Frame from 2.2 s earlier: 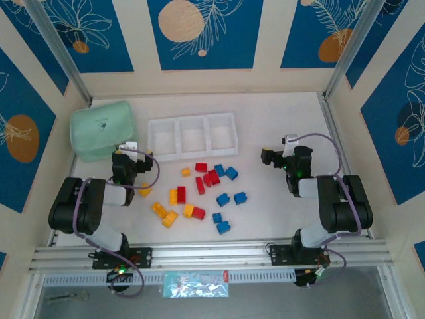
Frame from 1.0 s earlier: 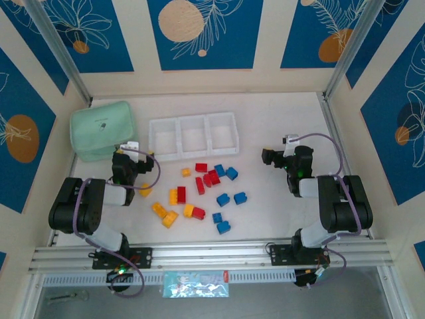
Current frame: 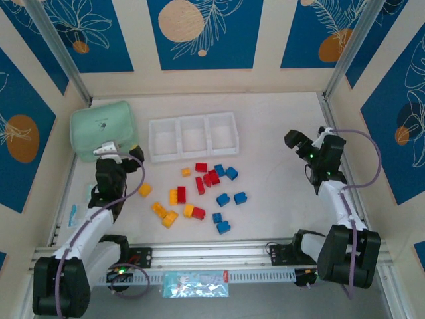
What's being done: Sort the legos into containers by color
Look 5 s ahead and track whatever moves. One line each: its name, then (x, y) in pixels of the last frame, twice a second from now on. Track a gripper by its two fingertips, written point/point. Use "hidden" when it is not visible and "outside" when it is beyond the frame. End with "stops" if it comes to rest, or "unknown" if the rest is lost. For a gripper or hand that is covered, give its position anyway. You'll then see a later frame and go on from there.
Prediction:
red lego brick: (181, 195) (181, 195) (181, 195) (181, 195) (181, 195) (178, 189) (174, 181) (171, 173) (164, 141) (166, 145) hidden
robot's left gripper: (112, 153)/(135, 146) (129, 166)/(149, 158) (153, 186)/(173, 183) (169, 190)/(189, 191) (175, 188)/(191, 191) (178, 190)/(190, 193) (182, 189)/(189, 191) (167, 165)/(174, 165) (158, 135)/(164, 134) (160, 134)/(171, 132) (170, 151)/(184, 149)
robot's right gripper: (290, 134)/(306, 145) (250, 147)/(269, 152) (224, 175)/(245, 174) (219, 183)/(240, 181) (220, 184)/(241, 182) (221, 183)/(242, 182) (222, 182)/(243, 181) (216, 172)/(237, 170) (210, 164)/(231, 162) (214, 160)/(234, 159) (223, 165)/(243, 166)

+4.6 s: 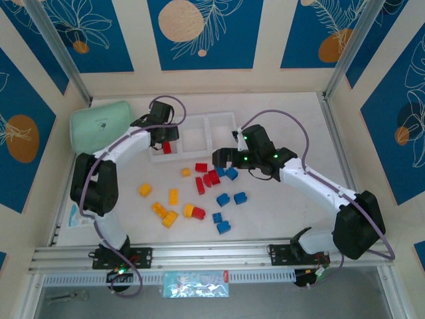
red lego brick: (200, 185) (200, 185) (200, 185) hidden hidden hidden hidden (165, 137) hidden (165, 138) (165, 138)
robot's left gripper: (161, 135)/(173, 133) (176, 161)/(191, 160) (189, 183)/(204, 184) (191, 189)/(204, 191) (195, 188)/(201, 189) (191, 180)/(196, 181) (167, 148)/(171, 148) (166, 135)/(173, 135) (165, 141)/(176, 139) (191, 170)/(204, 170) (199, 182)/(212, 182)
robot's right gripper: (216, 159)/(236, 158) (225, 171)/(245, 172) (229, 179)/(248, 181) (232, 177)/(251, 179) (232, 177)/(250, 180) (226, 177)/(245, 178) (212, 173)/(230, 172) (210, 167)/(229, 166) (218, 162)/(236, 163) (231, 175)/(249, 178) (234, 176)/(252, 180)

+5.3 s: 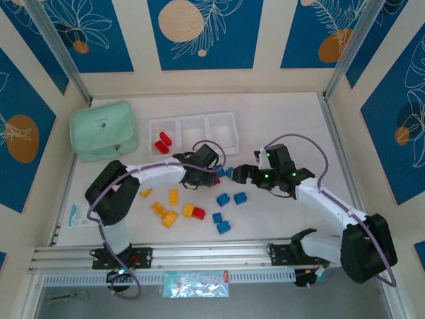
small red lego brick: (207, 180) (207, 180) (204, 180) hidden hidden (173, 149) hidden (173, 149) stops
robot's left gripper: (201, 180)/(212, 180) (201, 179)/(209, 179) (202, 178)/(207, 179) (177, 159)/(182, 159) (166, 137)/(171, 136) (165, 138)/(175, 137) (181, 163)/(192, 162) (201, 180)/(215, 179) (208, 178)/(223, 178) (205, 179)/(216, 179) (209, 179)/(215, 180)
robot's right gripper: (234, 176)/(252, 180) (234, 176)/(251, 180) (233, 177)/(251, 181) (212, 176)/(230, 176) (206, 170)/(224, 170) (212, 165)/(231, 165) (226, 170)/(245, 173) (236, 176)/(254, 180) (240, 175)/(258, 180) stops

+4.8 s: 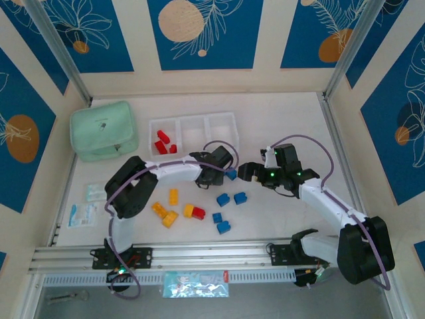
robot's left gripper: (207, 179)/(217, 179) (206, 181)/(212, 181) (188, 169)/(195, 169) (165, 146)/(171, 145) (164, 138)/(173, 137) (166, 141)/(177, 141) (194, 170)/(206, 171) (200, 172)/(213, 173) (195, 167)/(210, 169) stops
robot's right gripper: (239, 174)/(256, 179) (239, 174)/(256, 179) (222, 176)/(239, 177) (207, 174)/(225, 173) (208, 173)/(226, 172) (221, 168)/(239, 170) (225, 176)/(242, 178) (229, 172)/(246, 176) stops

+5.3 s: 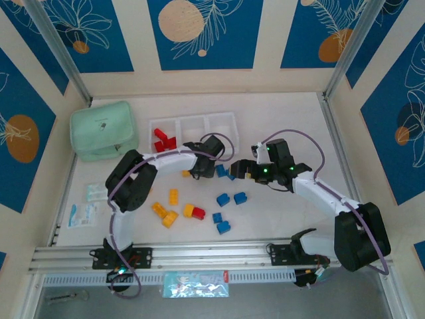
robot's left gripper: (199, 170)/(206, 172) (197, 172)/(204, 173) (175, 151)/(181, 151) (160, 139)/(170, 138) (161, 150)/(174, 149) (178, 187)/(192, 189) (190, 221)/(207, 218) (193, 222)/(210, 214) (194, 210)/(207, 205) (198, 208)/(207, 206) (200, 205)/(208, 205)
robot's right gripper: (231, 171)/(248, 175) (231, 173)/(248, 176) (214, 170)/(231, 169) (207, 170)/(225, 168) (214, 171)/(232, 169) (223, 186)/(242, 184) (228, 194)/(247, 193) (232, 192)/(250, 193) stops

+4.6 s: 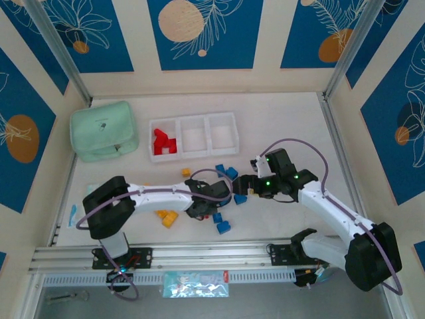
red lego brick: (203, 214) hidden hidden hidden (171, 135) stops
robot's left gripper: (199, 209)/(208, 208) (197, 197)/(204, 196) (156, 150)/(162, 148) (161, 129)/(170, 127) (161, 128)/(175, 125) (155, 159)/(172, 155) (147, 190)/(167, 183) (144, 199)/(164, 189) (144, 199)/(163, 189) (144, 197)/(162, 187) (146, 191)/(165, 180)
robot's right gripper: (233, 189)/(251, 191) (230, 188)/(248, 188) (206, 176)/(225, 174) (203, 171)/(223, 168) (197, 167)/(217, 163) (191, 178)/(212, 172) (178, 202)/(197, 192) (181, 203)/(196, 196) (183, 202)/(193, 197) (187, 199)/(193, 196) (190, 164)/(196, 161)

